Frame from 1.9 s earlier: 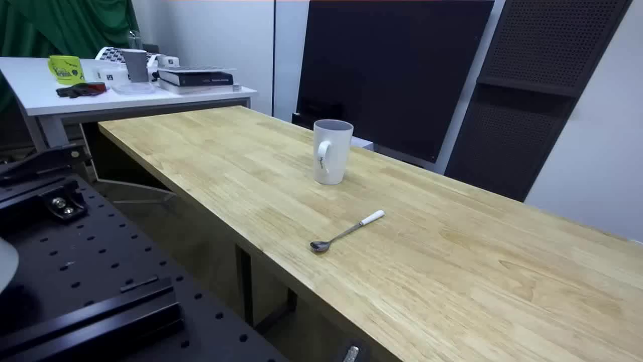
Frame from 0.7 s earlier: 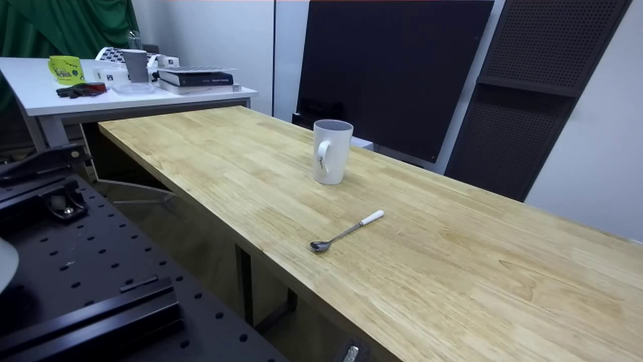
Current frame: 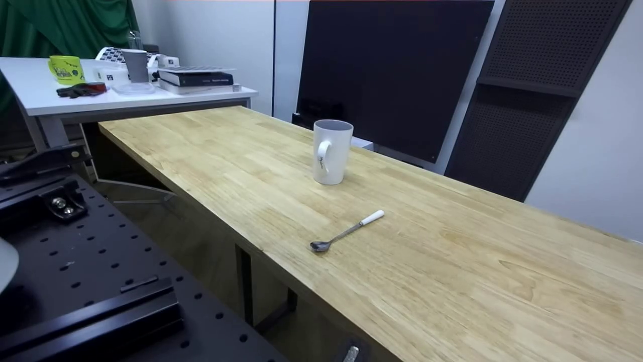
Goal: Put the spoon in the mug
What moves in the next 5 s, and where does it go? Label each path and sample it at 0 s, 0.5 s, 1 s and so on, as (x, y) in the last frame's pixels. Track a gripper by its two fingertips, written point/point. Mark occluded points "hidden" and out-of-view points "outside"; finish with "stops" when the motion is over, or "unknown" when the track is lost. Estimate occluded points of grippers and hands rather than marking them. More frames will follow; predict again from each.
gripper: outside outside outside outside outside outside (566, 18)/(477, 28) (514, 81)/(451, 78) (472, 112)/(422, 101) (441, 142)/(398, 126) (421, 166)/(381, 149)

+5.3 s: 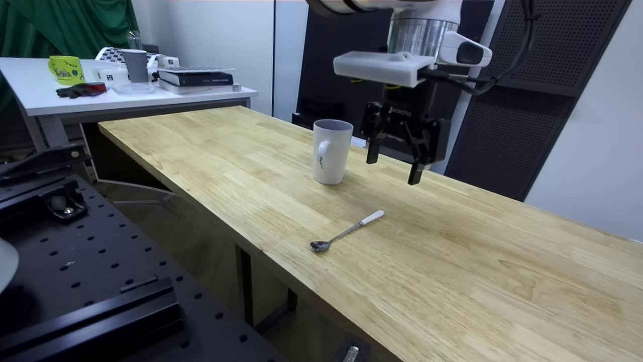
metal spoon with white handle: (348, 231) (348, 231) (348, 231) (348, 231) (348, 231) (348, 231) (348, 231) (349, 229) (351, 228) (378, 203) (396, 165)
gripper: (412, 180)/(374, 162) (405, 192)/(367, 173) (404, 192)/(367, 174) (399, 193)/(363, 175) (387, 204)/(352, 185) (392, 215)/(357, 194) (388, 223)/(360, 205) (376, 218)/(366, 212) (382, 213)/(377, 210) (405, 186)/(398, 185) (417, 145)/(410, 145)

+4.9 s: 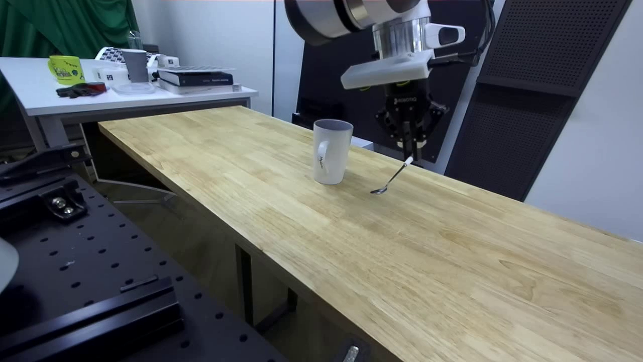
metal spoon with white handle: (394, 176) (400, 134) (406, 100) (388, 83) (363, 72) (348, 69) (343, 71) (348, 79) (349, 86) (347, 93) (345, 101)
gripper: (416, 157)/(409, 157) (420, 113)/(413, 113) (424, 75)/(417, 77) (407, 50)/(401, 52) (379, 44)/(374, 45) (365, 44)/(360, 44) (362, 36)/(357, 36) (368, 49)/(363, 49) (370, 57)/(365, 57) (368, 68)/(363, 68) (366, 74)/(361, 74)

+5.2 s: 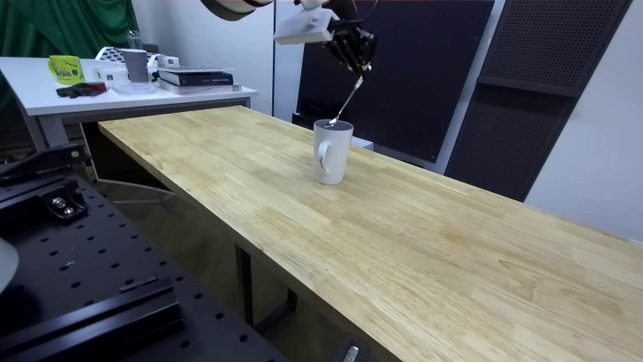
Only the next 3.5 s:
metal spoon with white handle: (345, 104) (344, 114) (344, 124) (334, 137) (339, 140) stops
gripper: (366, 76)/(361, 75) (365, 85)/(360, 85) (365, 94)/(359, 94) (371, 111)/(350, 109) (377, 110)/(346, 108) (374, 116)/(341, 113) (367, 111)/(332, 109) (360, 104)/(321, 102)

